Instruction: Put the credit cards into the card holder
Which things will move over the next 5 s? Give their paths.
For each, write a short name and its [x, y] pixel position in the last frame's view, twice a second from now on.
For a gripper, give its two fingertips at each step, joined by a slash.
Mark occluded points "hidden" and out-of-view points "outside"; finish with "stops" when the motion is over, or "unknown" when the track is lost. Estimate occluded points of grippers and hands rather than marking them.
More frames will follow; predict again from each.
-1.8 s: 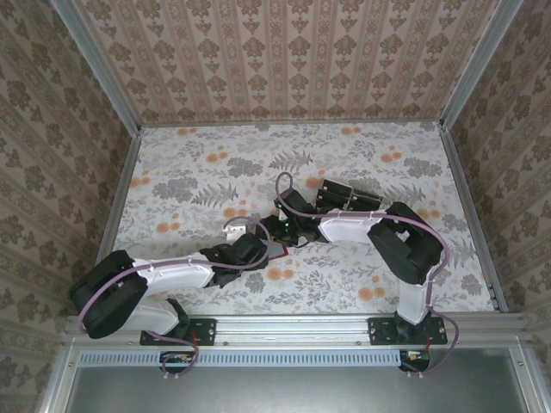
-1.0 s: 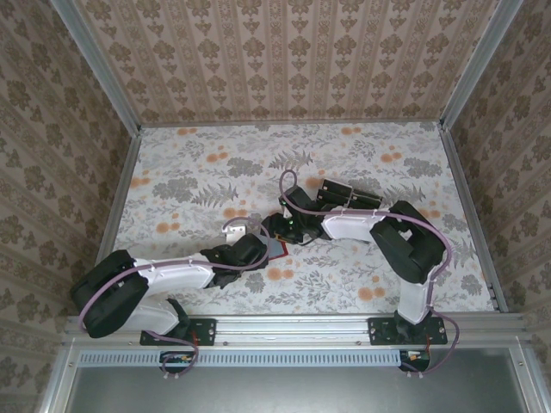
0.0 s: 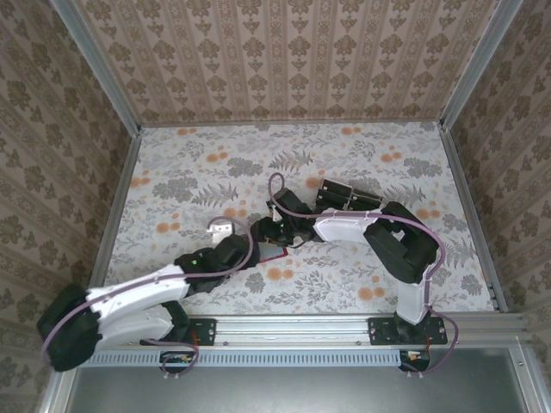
robot's left gripper: [221, 250]/[251, 246] [196, 250]/[225, 239] [196, 253]/[224, 241] [200, 255]/[229, 245] [202, 253]/[230, 243] [205, 249]/[234, 241] [207, 244]/[236, 238] stops
robot's right gripper: [251, 238]/[264, 241] [230, 245]/[244, 247] [233, 243]/[247, 244] [259, 237]/[273, 239] [264, 245]/[278, 246] [277, 218]/[293, 216] [338, 219]/[354, 211] [351, 223]/[364, 215] [352, 229]/[362, 222] [353, 231]/[361, 226] [351, 235]/[360, 229]

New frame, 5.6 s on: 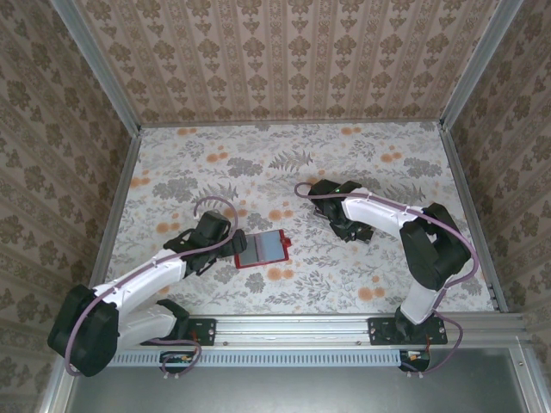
tray of black cards: [347, 209] [347, 209] [344, 211] [337, 213] [335, 213] [333, 213] [332, 213] [332, 213] [332, 212] [335, 208] [337, 206]
black credit card: [358, 232] [358, 233] [353, 234] [344, 236] [341, 237] [337, 237] [336, 237] [336, 236] [323, 236] [292, 238] [263, 239]
robot's left gripper: [210, 245]/[239, 239] [210, 245]/[239, 238] [210, 245]/[239, 239] [210, 245]/[239, 239] [210, 245]/[239, 239] [210, 245]/[238, 238] [210, 245]/[238, 238] [210, 245]/[238, 238] [210, 245]/[238, 238] [208, 245]/[237, 238] [201, 252]/[231, 245]
robot's right gripper: [353, 232]/[365, 224] [353, 234]/[364, 226] [356, 232]/[361, 228] [339, 235]/[345, 231] [331, 237]/[340, 230] [332, 238]/[340, 233] [332, 236]/[338, 232] [335, 235]/[340, 232] [338, 231]/[339, 231] [312, 220]/[312, 220] [267, 238]/[268, 238]

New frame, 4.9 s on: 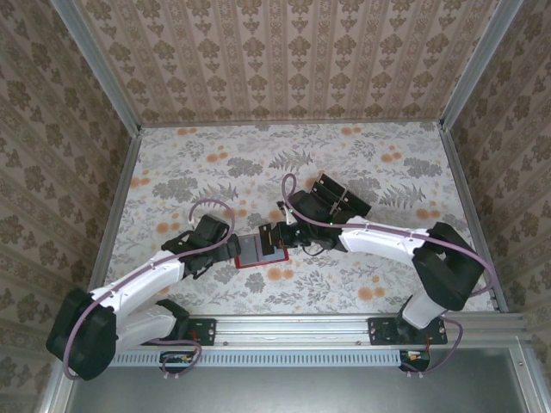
robot's left gripper: [202, 252]/[231, 244] [199, 254]/[229, 247] [207, 250]/[237, 244] [214, 249]/[244, 245] [211, 252]/[241, 248] stops

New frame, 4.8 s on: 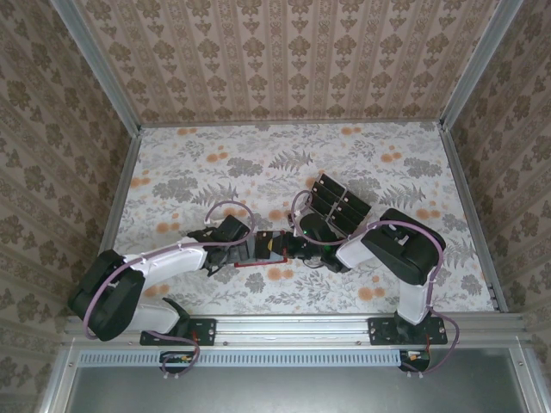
black credit card: [263, 244] [261, 246] [259, 247] [255, 248] [253, 248] [251, 249] [249, 249] [246, 249] [245, 248] [250, 247] [253, 246]
robot's left gripper: [208, 255]/[238, 250] [208, 255]/[238, 250] [208, 255]/[238, 250] [209, 255]/[238, 250] [206, 255]/[235, 249] [199, 256]/[228, 248] [200, 258]/[229, 250] [200, 259]/[229, 251] [200, 259]/[229, 251] [194, 256]/[223, 245] [198, 257]/[227, 247]
robot's right gripper: [269, 246]/[270, 246] [270, 249]/[270, 249] [267, 249]/[267, 249] [261, 249]/[262, 249] [256, 248]/[261, 249] [260, 247]/[266, 248] [257, 247]/[262, 248] [252, 248]/[256, 249] [244, 248]/[253, 249] [255, 244]/[266, 246] [258, 246]/[266, 247]

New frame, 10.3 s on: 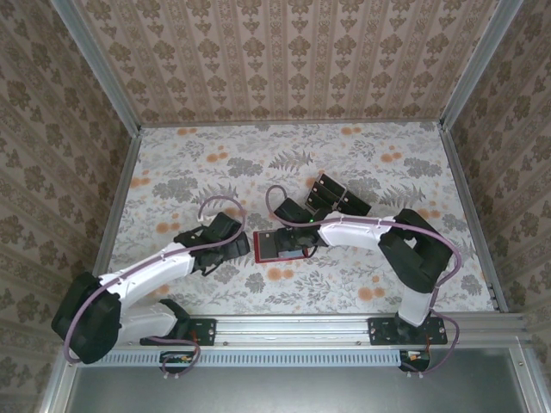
red card holder: [281, 244] [284, 244] [279, 248] [273, 252] stops
black credit card: [268, 245] [271, 245] [266, 250] [260, 254] [260, 254] [260, 254] [260, 254] hidden [260, 254] [260, 254] hidden
robot's left gripper: [210, 251]/[240, 243] [217, 248]/[246, 242] [219, 248]/[249, 243] [220, 247]/[250, 242] [226, 251]/[256, 247] [230, 255]/[260, 251] [232, 253]/[262, 250] [231, 254]/[262, 251] [226, 252]/[256, 248] [239, 254]/[268, 254] [243, 253]/[273, 255]
robot's right gripper: [280, 243]/[294, 241] [284, 236]/[298, 235] [276, 241]/[289, 241] [265, 246]/[277, 248] [269, 236]/[282, 237] [270, 243]/[282, 244] [268, 242]/[280, 244] [266, 241]/[278, 244] stops

